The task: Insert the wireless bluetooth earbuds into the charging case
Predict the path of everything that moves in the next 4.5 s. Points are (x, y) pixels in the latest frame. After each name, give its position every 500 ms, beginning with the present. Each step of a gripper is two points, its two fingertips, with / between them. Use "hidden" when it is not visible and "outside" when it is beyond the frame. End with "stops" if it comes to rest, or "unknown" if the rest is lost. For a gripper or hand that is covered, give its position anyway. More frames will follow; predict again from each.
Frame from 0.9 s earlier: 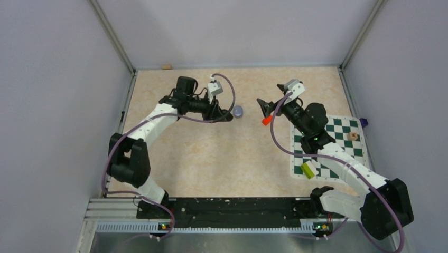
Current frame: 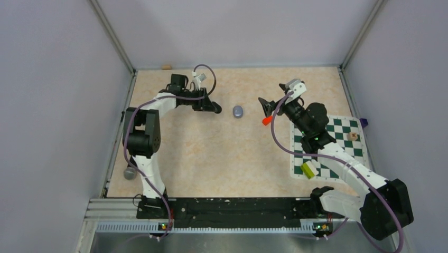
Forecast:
robot's left gripper: (215, 110)/(217, 110) (214, 111)/(217, 110) (214, 114)/(217, 113) (214, 114)/(217, 113) (212, 116)/(218, 114) (207, 109)/(218, 106) (173, 87)/(188, 88) (168, 97)/(183, 105) (159, 104)/(178, 117) (159, 113)/(177, 125)
robot's right gripper: (260, 97)/(279, 84) (260, 97)/(279, 84) (260, 97)/(279, 84) (260, 97)/(279, 85) (260, 97)/(280, 84) (265, 95)/(285, 83) (270, 92)/(290, 79) (275, 103)/(294, 82) (298, 103)/(324, 89) (301, 107)/(328, 95)

